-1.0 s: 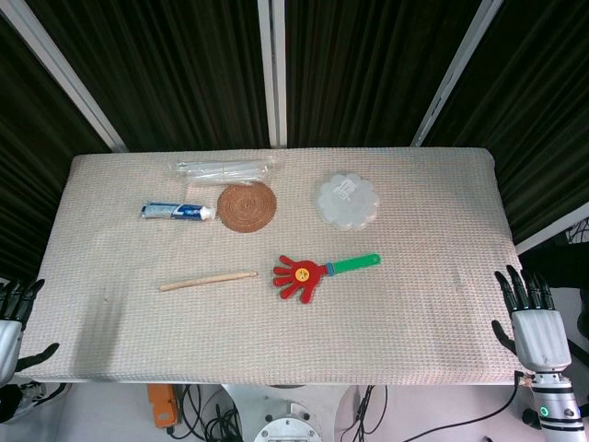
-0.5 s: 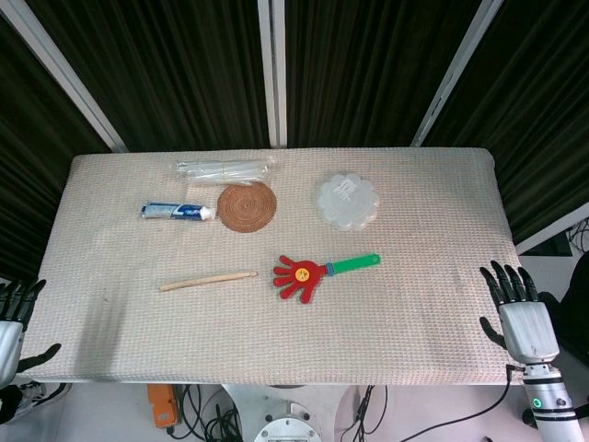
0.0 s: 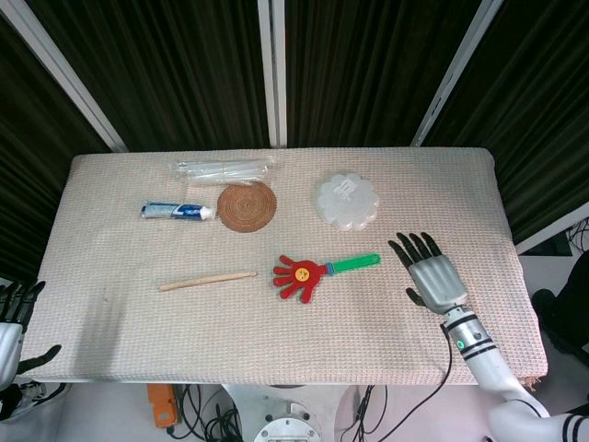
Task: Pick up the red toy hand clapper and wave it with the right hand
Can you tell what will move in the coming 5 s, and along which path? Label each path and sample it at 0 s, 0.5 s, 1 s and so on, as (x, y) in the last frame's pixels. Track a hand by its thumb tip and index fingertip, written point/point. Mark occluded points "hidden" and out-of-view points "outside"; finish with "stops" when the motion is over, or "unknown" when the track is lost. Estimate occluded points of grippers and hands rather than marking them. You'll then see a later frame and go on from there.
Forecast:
red toy hand clapper: (321, 274) (321, 274) (321, 274) (321, 275) (320, 275) (318, 273) (318, 270) (318, 257) (334, 222) (329, 250) (336, 258)
left robot hand: (61, 346)/(44, 282) (56, 346)/(40, 282) (53, 346)/(35, 283) stops
right robot hand: (408, 289)/(389, 241) (350, 279)/(332, 239) (329, 281)/(315, 247) (323, 279)/(313, 250) (321, 278)/(313, 255) (318, 274)/(313, 262) (319, 273)/(316, 261) (318, 263)/(318, 250) (340, 238)/(344, 220) (333, 256)/(332, 242) (337, 263)/(334, 249)

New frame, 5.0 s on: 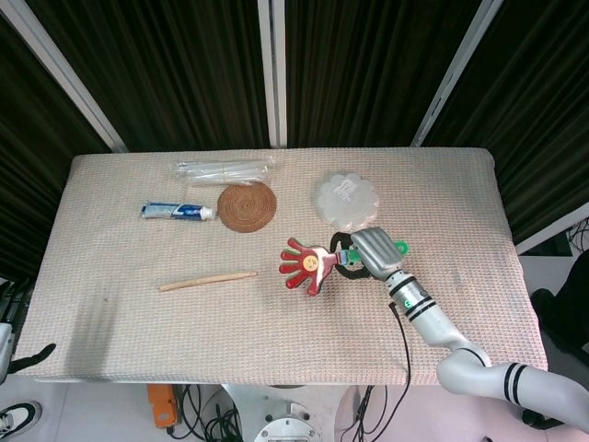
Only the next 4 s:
red toy hand clapper: (335, 262) (346, 212) (340, 234) (353, 246) (350, 225) (364, 198) (358, 227) (342, 253) (337, 265)
right robot hand: (336, 265)/(332, 251) (352, 233)/(353, 209) (345, 244)/(345, 226) (355, 250)/(351, 236) (356, 236)/(356, 218) (372, 222)/(373, 197) (360, 241)/(360, 222) (342, 258)/(341, 244) (338, 271)/(333, 244)

